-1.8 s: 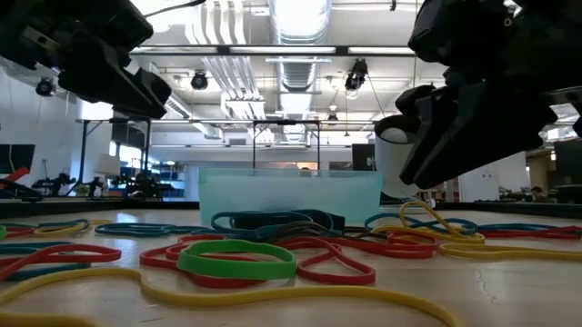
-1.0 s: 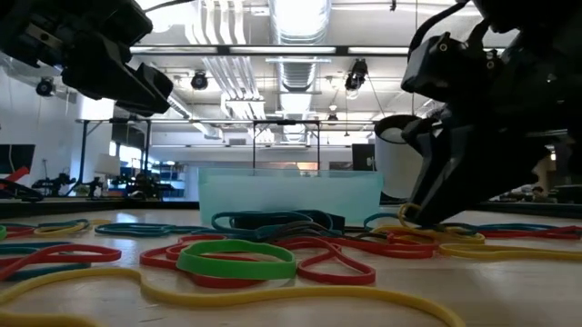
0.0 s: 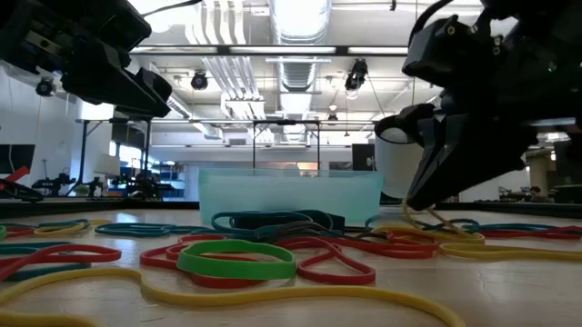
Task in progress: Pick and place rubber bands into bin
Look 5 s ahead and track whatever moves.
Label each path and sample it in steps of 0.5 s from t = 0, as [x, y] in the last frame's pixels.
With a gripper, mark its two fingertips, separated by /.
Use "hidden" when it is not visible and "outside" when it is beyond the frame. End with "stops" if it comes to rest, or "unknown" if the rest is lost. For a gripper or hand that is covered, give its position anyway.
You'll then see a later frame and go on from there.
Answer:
yellow rubber band: [438, 225] [404, 147] [366, 50] hidden hidden hidden hidden hidden hidden hidden hidden
teal rubber band: [422, 224] [398, 216] [357, 210] [350, 222] stops
robot's left gripper: [167, 110]/[155, 104] [167, 110]/[155, 104] [172, 101]/[160, 95] [176, 95]/[163, 90] [178, 91]/[166, 86] [162, 128]/[149, 124] [124, 179]/[111, 177] [131, 199]/[118, 197] [142, 229]/[130, 228] [127, 243]/[114, 244] [117, 248]/[114, 248]
robot's right gripper: [411, 206]/[411, 206] [383, 81]/[383, 81] outside [289, 76]/[289, 76] [284, 121]/[284, 121] [301, 118]/[300, 118] [323, 74]/[314, 77] [369, 33]/[352, 41] [382, 36]/[366, 43] [389, 58]/[376, 63] [390, 56]/[377, 61]

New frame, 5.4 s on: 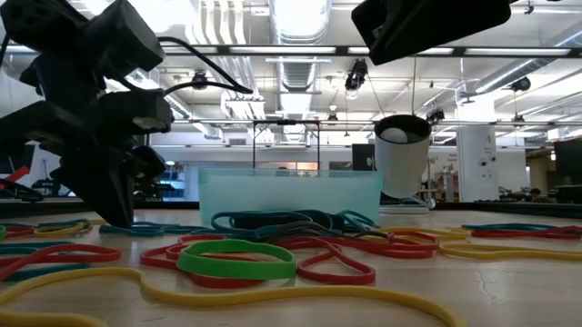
teal rubber band: [137, 229] [142, 199] [152, 168] [218, 117] [243, 146] hidden hidden hidden hidden hidden hidden
robot's left gripper: [121, 237]/[121, 237] [143, 194]/[143, 194] [176, 131]/[176, 131] [228, 82]/[228, 82] [248, 125]/[248, 125] [259, 138]/[259, 139] [218, 114]/[212, 113] [166, 53]/[150, 46] [168, 58]/[151, 52] stops
robot's right gripper: [389, 56]/[378, 60] [397, 52]/[385, 56] [404, 57]/[392, 61] [407, 62]/[396, 66] [410, 67]/[398, 71] [415, 77]/[403, 81] [368, 79]/[356, 81] [307, 162]/[301, 160] [291, 175]/[287, 173] [285, 207]/[281, 204] [296, 217]/[291, 214]

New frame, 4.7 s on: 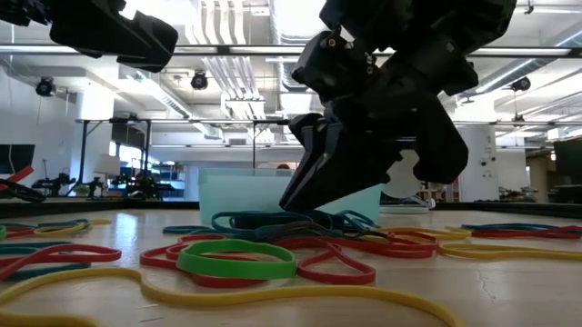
teal rubber band: [268, 222] [269, 222] [269, 222] [269, 222] [269, 222] [269, 222] [270, 189] [271, 148] [275, 132] [281, 132] [288, 143]
robot's right gripper: [290, 211]/[285, 208] [295, 217]/[294, 216] [281, 197]/[281, 197] [299, 180]/[298, 180] [314, 205]/[305, 203] [322, 217]/[315, 214] [315, 210]/[315, 210] [286, 115]/[286, 115] [269, 6]/[269, 6] [278, 73]/[278, 73] [294, 108]/[294, 108]

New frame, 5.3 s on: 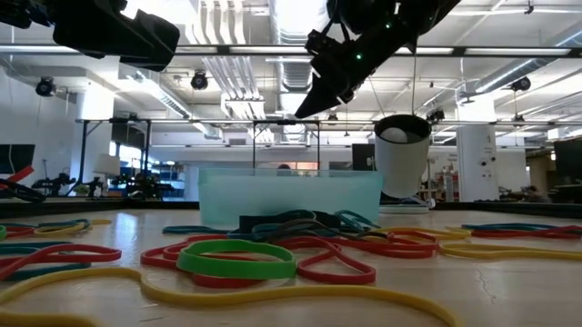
robot's left gripper: [171, 57]/[154, 52] [160, 83]/[144, 78] [132, 141]/[116, 136] [121, 162]/[105, 159] [115, 172]/[99, 170] [82, 218]/[67, 220] [80, 231]/[65, 234] [84, 223]/[81, 223] [92, 212]/[91, 212] [98, 203]/[97, 203] [88, 218]/[87, 219]
robot's right gripper: [296, 116]/[298, 116] [312, 118]/[310, 121] [363, 60]/[352, 69] [457, 40]/[435, 51] [465, 48]/[445, 53] [451, 52]/[436, 55] [450, 52]/[437, 55] [450, 54]/[438, 57] stops

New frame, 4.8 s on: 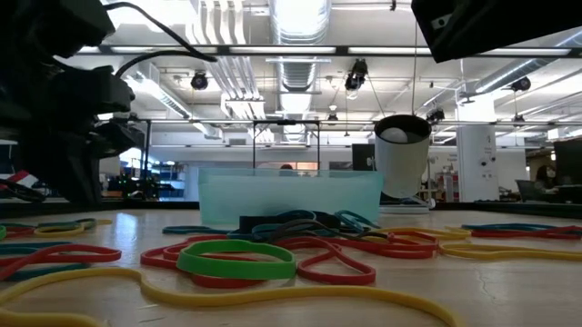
robot's left gripper: [94, 206]/[93, 206] [89, 223]/[87, 224] [95, 219]/[94, 220] [96, 219]/[95, 219] [115, 207]/[114, 207] [106, 213]/[105, 213] [101, 215]/[100, 215] [108, 211]/[96, 214] [99, 217]/[83, 222] stops

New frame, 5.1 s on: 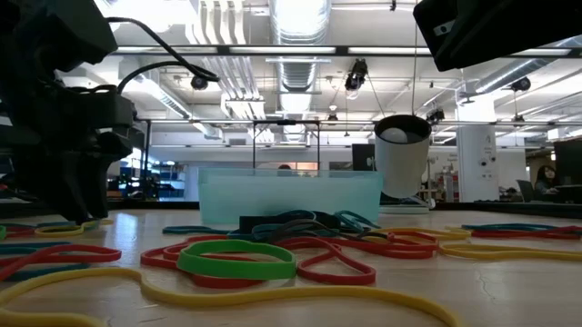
teal rubber band: [59, 225] [59, 225] [61, 225] [93, 202] hidden hidden hidden hidden [265, 133] [269, 144] [273, 154]
yellow rubber band: [75, 227] [75, 227] [75, 227] [87, 223] [121, 224] [154, 225] [167, 225] stops
robot's left gripper: [102, 218]/[87, 223] [99, 219]/[88, 223] [97, 217]/[97, 217] [134, 170]/[133, 171] [198, 74]/[198, 74] [220, 18]/[219, 18] [237, 6]/[237, 6] [253, 62]/[253, 62] [266, 110]/[266, 111] [270, 128]/[270, 129] [271, 130]/[271, 130]
robot's right gripper: [453, 65]/[442, 68] [455, 74]/[443, 76] [455, 74]/[443, 76] [455, 74]/[444, 76] [456, 75]/[444, 77] [456, 76]/[445, 78] [457, 78]/[446, 80] stops

